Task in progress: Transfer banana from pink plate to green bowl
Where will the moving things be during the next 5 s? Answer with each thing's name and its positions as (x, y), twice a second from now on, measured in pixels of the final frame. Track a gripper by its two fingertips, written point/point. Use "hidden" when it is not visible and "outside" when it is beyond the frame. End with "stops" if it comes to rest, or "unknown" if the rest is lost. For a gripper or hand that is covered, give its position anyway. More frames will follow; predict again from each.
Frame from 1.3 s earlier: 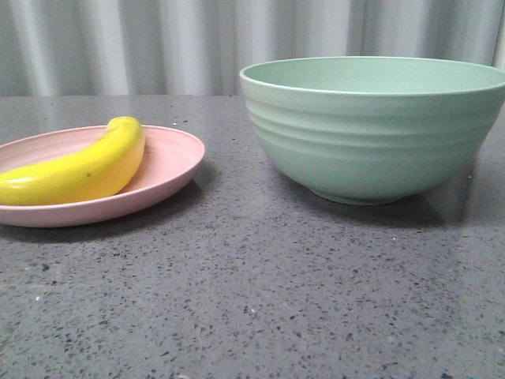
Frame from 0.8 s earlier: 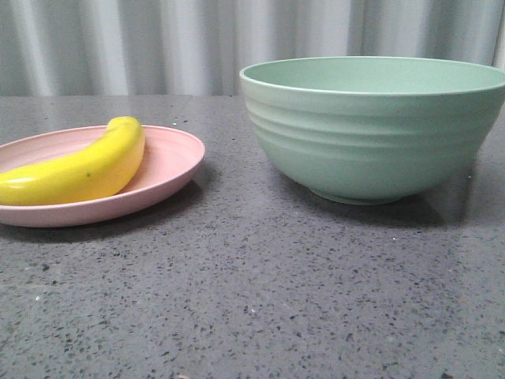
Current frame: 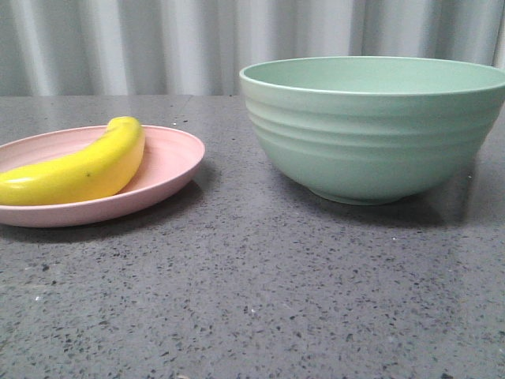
yellow banana: (77, 171) (77, 171) (77, 171) (77, 171) (77, 171) (77, 171) (77, 171) (77, 171) (77, 171) (78, 169) (90, 119)
left black gripper: outside outside outside outside outside outside outside (57, 115)/(32, 120) (95, 159)/(66, 145) (118, 186)/(90, 161) (140, 132)/(113, 112)

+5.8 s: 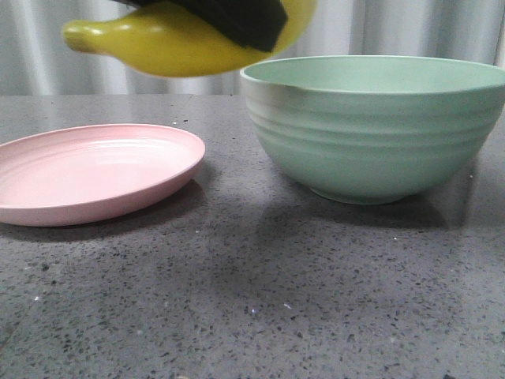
yellow banana: (196, 36) (219, 57) (231, 56) (286, 58) (377, 62) (385, 69) (395, 77) (408, 90) stops
left black gripper: (276, 44)/(241, 30) (297, 69)/(259, 50) (297, 69)/(259, 50) outside outside outside outside outside outside outside outside
right black gripper: outside (344, 38)/(467, 10) (331, 34)/(474, 16) (341, 17)/(480, 2) outside outside outside outside outside outside outside

